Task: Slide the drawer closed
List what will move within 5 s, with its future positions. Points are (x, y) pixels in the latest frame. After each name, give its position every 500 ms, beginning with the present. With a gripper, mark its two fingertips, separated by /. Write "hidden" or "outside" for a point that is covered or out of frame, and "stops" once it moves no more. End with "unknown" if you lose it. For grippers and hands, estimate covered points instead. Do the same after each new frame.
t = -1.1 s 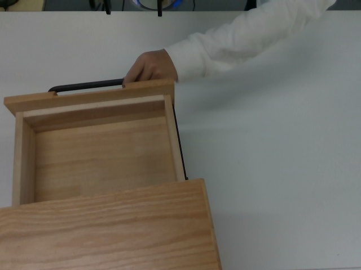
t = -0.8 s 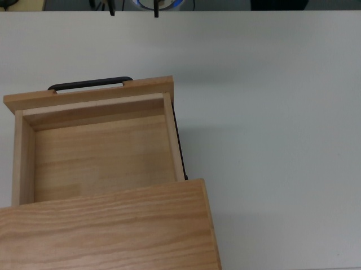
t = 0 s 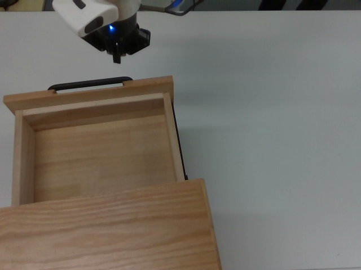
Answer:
wooden drawer with black handle: (97, 150) (98, 159) (102, 208) (106, 259) stops
gripper: (118, 60)/(119, 61) (117, 84)/(117, 84) (122, 133)/(122, 133) (127, 183)/(127, 183) (121, 143)/(121, 143) (127, 34)/(129, 34) (118, 25)/(142, 27) (105, 18)/(152, 22) (105, 18)/(152, 22) (105, 17)/(153, 20) (108, 14)/(155, 18)

